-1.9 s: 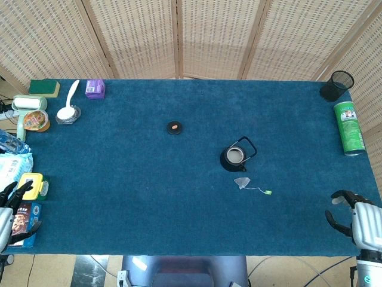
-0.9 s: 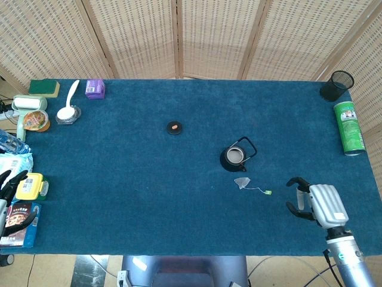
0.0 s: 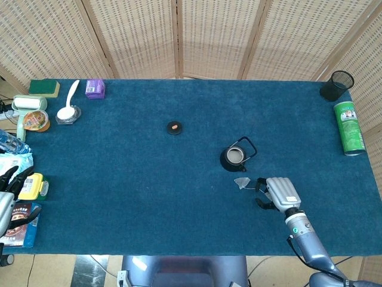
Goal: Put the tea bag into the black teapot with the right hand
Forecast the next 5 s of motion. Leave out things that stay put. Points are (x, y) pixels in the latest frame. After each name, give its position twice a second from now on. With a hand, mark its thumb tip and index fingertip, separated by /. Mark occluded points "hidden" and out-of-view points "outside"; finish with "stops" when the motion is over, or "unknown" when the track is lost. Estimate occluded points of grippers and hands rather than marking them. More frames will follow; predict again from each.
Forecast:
tea bag: (242, 182) (242, 182) (242, 182) (242, 182) (242, 182) (242, 182) (242, 182) (242, 182) (242, 182) (239, 178) (239, 159)
left robot hand: (41, 207)/(34, 167) (41, 207)/(35, 167) (41, 207)/(35, 167) (41, 208)/(35, 167) (40, 208)/(34, 168) (39, 209)/(33, 168) (39, 209)/(32, 168) (39, 209)/(32, 169) (43, 213)/(35, 172) (45, 219)/(38, 178) (43, 220)/(35, 180)
right robot hand: (256, 199)/(257, 191) (262, 199)/(263, 191) (265, 196)/(265, 191) (266, 195)/(267, 191) (268, 195)/(268, 191) (268, 194)/(268, 191) (268, 192)/(268, 189) (267, 188)/(267, 184) (260, 175)/(260, 171) (252, 159)/(252, 155) (249, 149)/(249, 145)

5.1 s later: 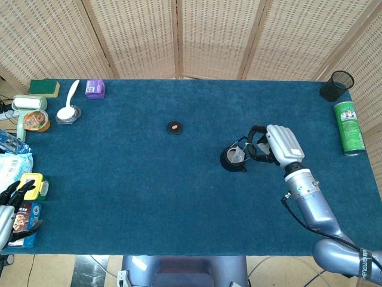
tea bag: (239, 155) (231, 152) (232, 154) (234, 155) (235, 155) (235, 155) (235, 155) (235, 154) (235, 154) (239, 152) (239, 153)
left robot hand: (42, 220)/(35, 180) (38, 220)/(30, 181) (38, 221)/(30, 181) (37, 221)/(29, 182) stops
right robot hand: (249, 147)/(248, 143) (246, 140)/(246, 137) (245, 143)/(244, 139) (241, 153)/(240, 149) (233, 171)/(231, 165) (230, 179)/(227, 167) (232, 177)/(227, 163) (237, 173)/(229, 158) (238, 173)/(230, 158) (243, 170)/(236, 157) (246, 167)/(238, 154)

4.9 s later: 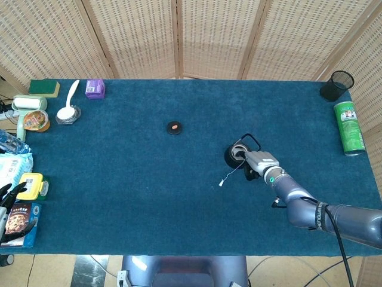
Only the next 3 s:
left robot hand: (35, 221)/(26, 182) (34, 222)/(25, 183) (32, 222)/(24, 183) (35, 221)/(26, 182) (35, 221)/(26, 181) (39, 220)/(29, 181) (46, 223)/(36, 184)
right robot hand: (246, 167)/(237, 154) (248, 167)/(240, 154) (248, 166)/(241, 151) (254, 163)/(247, 143) (277, 167)/(274, 141) (297, 182)/(297, 154) (309, 197)/(309, 175)

